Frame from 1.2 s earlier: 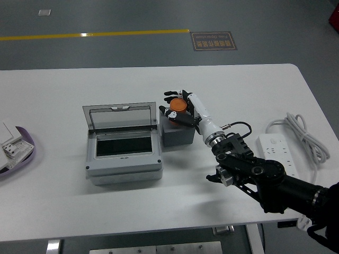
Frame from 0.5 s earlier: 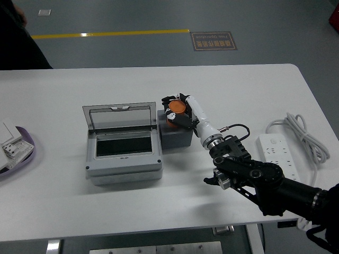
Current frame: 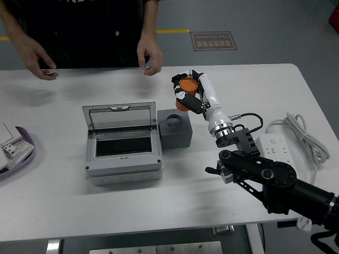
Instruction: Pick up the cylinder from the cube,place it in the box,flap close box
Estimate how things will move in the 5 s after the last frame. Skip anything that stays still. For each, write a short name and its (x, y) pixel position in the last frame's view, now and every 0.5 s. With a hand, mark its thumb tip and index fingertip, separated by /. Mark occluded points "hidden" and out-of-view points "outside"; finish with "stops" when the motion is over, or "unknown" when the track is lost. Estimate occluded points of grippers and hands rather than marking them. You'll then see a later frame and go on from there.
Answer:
orange cylinder: (186, 94) (129, 108) (121, 141) (125, 146) (127, 149) hidden hidden hidden hidden hidden hidden
transparent box lid: (120, 116) (120, 116) (120, 116) (120, 116) (120, 116) (120, 116) (120, 116) (119, 122) (122, 135) (124, 140) (124, 140)
white and black robot hand: (176, 86)/(172, 79) (105, 104)/(100, 101) (101, 150)/(97, 129) (108, 155)/(102, 134) (106, 159)/(97, 137) (103, 140)/(100, 108) (108, 118)/(111, 85) (113, 132)/(114, 103) (107, 155)/(105, 129) (138, 120)/(137, 101) (176, 91)/(178, 74)
human hand on the left: (55, 67)/(55, 78) (101, 104)/(82, 132) (103, 106)/(86, 132) (103, 105)/(87, 132) (104, 105)/(87, 133) (104, 104)/(87, 133) (103, 104)/(87, 133) (104, 106)/(86, 133) (87, 93)/(65, 117) outside outside
human hand on the right: (142, 68)/(146, 74) (141, 101)/(160, 120) (142, 102)/(158, 126) (140, 102)/(158, 125) (140, 101)/(158, 125) (140, 101)/(158, 124) (140, 100)/(158, 124) (140, 102)/(159, 123) (138, 97)/(157, 109) outside outside

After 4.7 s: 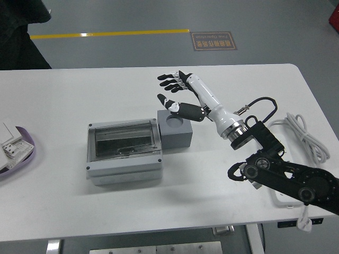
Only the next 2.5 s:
white and black robot hand: (158, 95)/(158, 78) (188, 89)/(191, 71) (215, 83)/(222, 66) (222, 89)/(231, 74) (217, 91)/(225, 75) (214, 91)/(223, 75)

